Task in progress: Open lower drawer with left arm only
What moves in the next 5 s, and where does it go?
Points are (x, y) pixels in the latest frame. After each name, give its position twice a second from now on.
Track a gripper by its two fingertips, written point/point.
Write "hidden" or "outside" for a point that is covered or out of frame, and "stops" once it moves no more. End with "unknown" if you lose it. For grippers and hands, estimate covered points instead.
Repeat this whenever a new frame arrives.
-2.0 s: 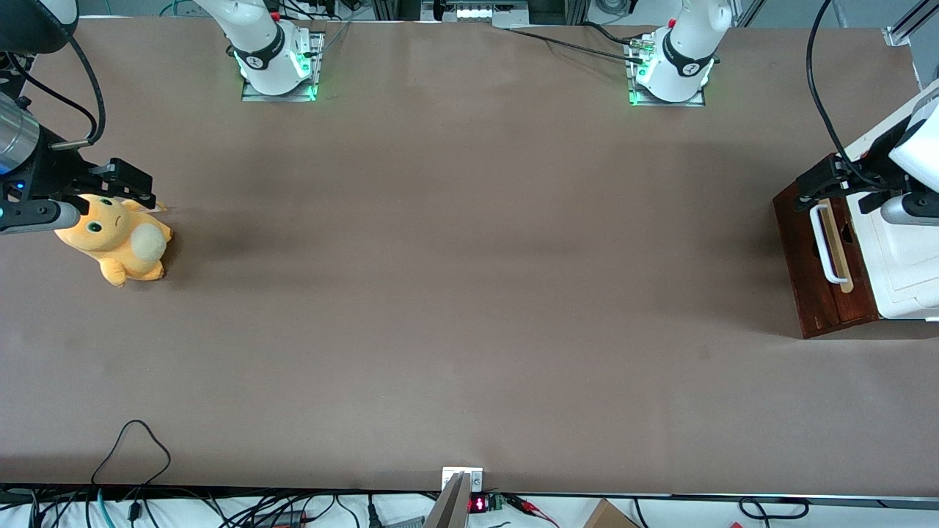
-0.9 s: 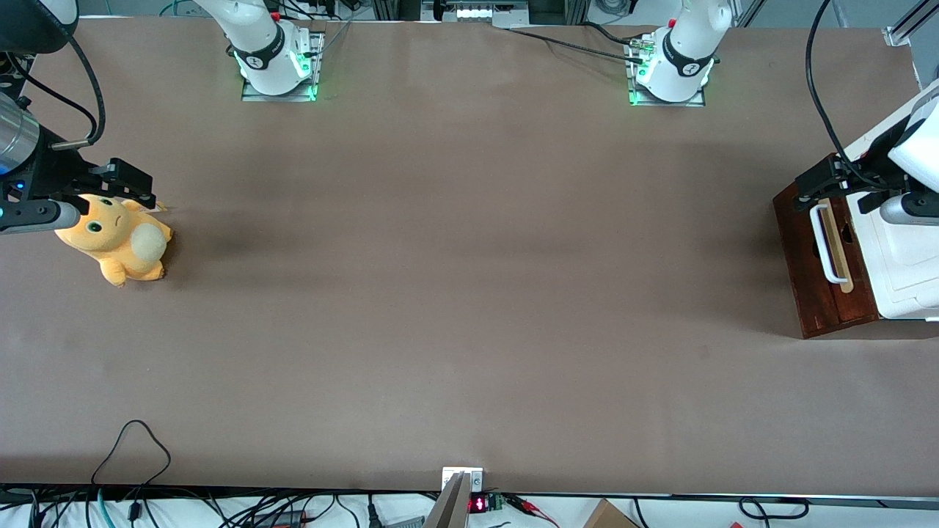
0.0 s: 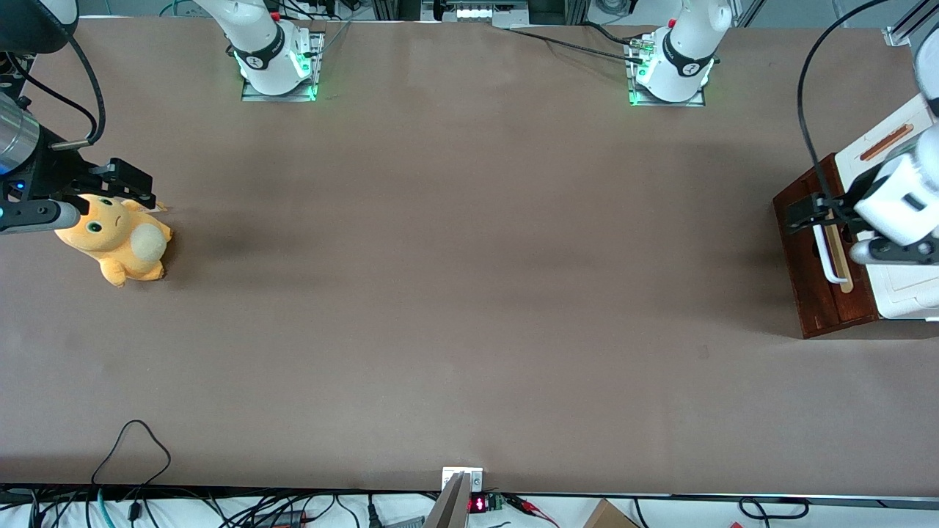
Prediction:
gripper: (789, 229)/(848, 229) (772, 247)/(833, 246) (760, 252)/(816, 253) (782, 248)/(835, 251) (781, 242)/(827, 241) (779, 244)/(817, 240) (783, 245)/(816, 241) (784, 245)/(815, 243) (799, 243)/(831, 241) (800, 242)/(832, 240) (807, 241)/(838, 239)

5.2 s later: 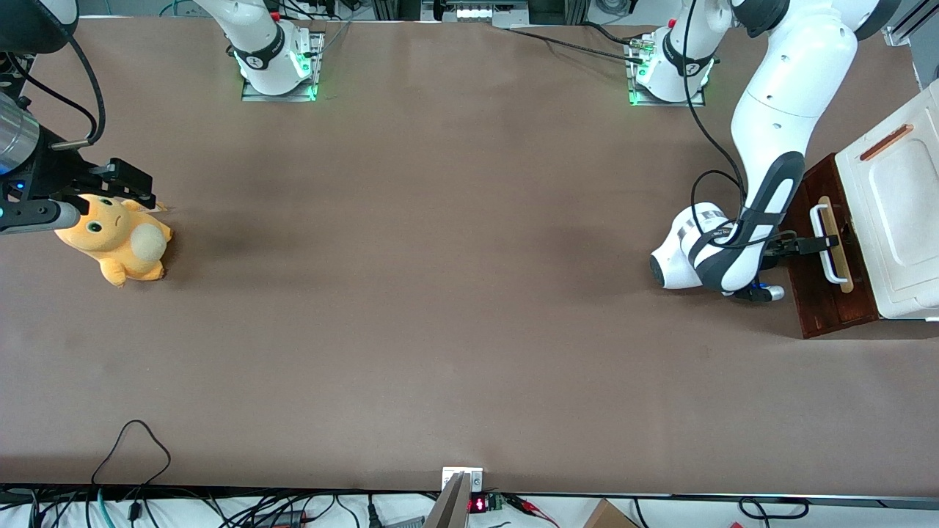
wooden drawer with white handle: (871, 243) (871, 243) (871, 243) (871, 243) (871, 243) (871, 243) (870, 243) (865, 243) (860, 243) (855, 243) (849, 243)
gripper: (809, 241)/(838, 239) (816, 239)/(840, 238) (820, 239)/(839, 237) (822, 238)/(838, 237) (824, 238)/(838, 237) (824, 238)/(837, 237) (826, 237)/(836, 236) (827, 237)/(836, 236) (819, 238)/(827, 237) (811, 237)/(819, 235) (806, 237)/(813, 235)

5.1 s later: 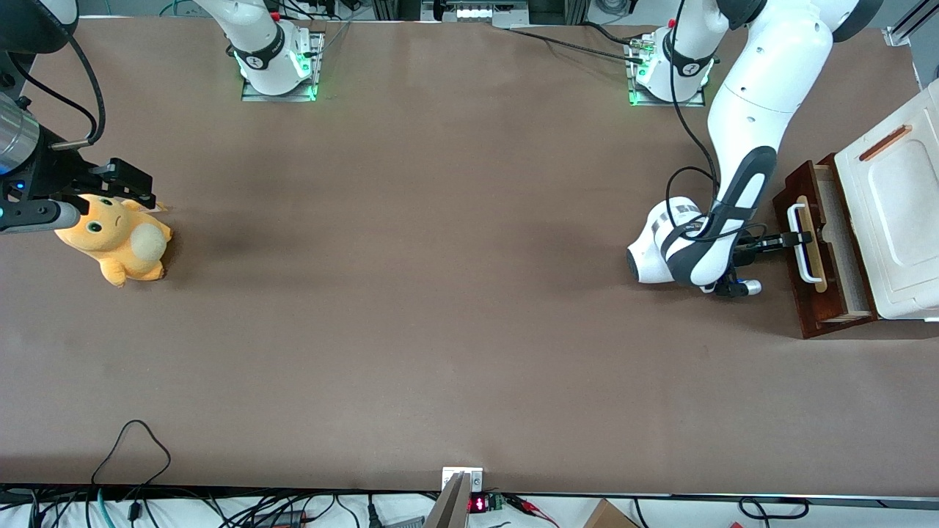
wooden drawer with white handle: (848, 243) (843, 243) (838, 243) (832, 243) (826, 243) stops
gripper: (804, 237)/(812, 235) (800, 237)/(807, 236) (794, 237)/(802, 236) (788, 237)/(795, 235) (782, 236)/(788, 235) (778, 236)/(784, 235) (775, 236)/(782, 235) (754, 223)/(767, 221) (743, 224)/(768, 220) (751, 229)/(789, 231) (750, 242)/(804, 238)

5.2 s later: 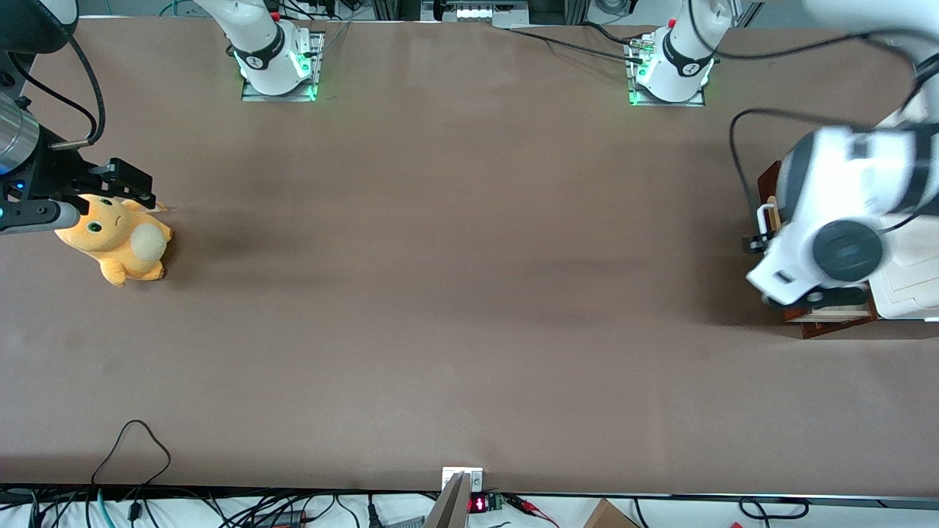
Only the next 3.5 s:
gripper: (761, 240)/(819, 233) (792, 227)/(854, 218) (782, 215)/(843, 212) (783, 214)/(840, 214) (777, 205)/(837, 207) (774, 214)/(833, 216) (773, 210)/(831, 212) (781, 197)/(841, 199)

